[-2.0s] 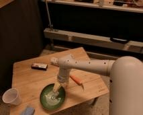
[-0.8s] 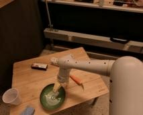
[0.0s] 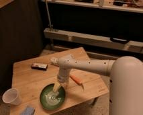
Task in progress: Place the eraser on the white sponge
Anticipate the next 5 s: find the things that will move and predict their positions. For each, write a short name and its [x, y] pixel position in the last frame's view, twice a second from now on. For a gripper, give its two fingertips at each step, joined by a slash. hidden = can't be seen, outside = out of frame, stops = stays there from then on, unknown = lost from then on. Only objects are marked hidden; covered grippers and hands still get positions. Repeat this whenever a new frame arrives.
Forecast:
robot's right gripper: [66, 84]/[55, 93] [64, 76]/[54, 86] [60, 61]/[52, 71] [60, 61]/[51, 71] [56, 60]/[50, 70] [45, 60]/[43, 72] [45, 64]/[42, 76] [44, 64]/[41, 74] [44, 68]/[43, 72] [44, 70]/[43, 70] [44, 69]/[43, 70]

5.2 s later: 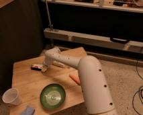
robot's right gripper: [44, 69]/[43, 70] [44, 67]/[42, 73] [45, 64]/[42, 75] [46, 65]/[42, 75] [43, 62]/[39, 73] [38, 57]/[35, 68] [40, 58]/[36, 70] [45, 62]/[40, 73] [46, 62]/[41, 73] [46, 65]/[42, 72] [44, 69]/[44, 70]

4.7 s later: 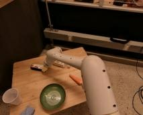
black eraser with printed sleeve: [39, 68] [38, 67] [38, 64] [41, 67] [39, 71] [40, 81] [35, 92] [31, 100] [25, 106] [24, 110] [24, 111]
robot's right gripper: [45, 66]/[43, 72] [44, 68]/[44, 69] [43, 64]/[43, 65] [50, 68]/[50, 68] [48, 72]/[48, 72] [49, 81]/[49, 81] [44, 90]/[44, 91] [41, 96]/[42, 97] [36, 101]/[36, 102] [32, 106]/[33, 107] [29, 106]/[33, 110]

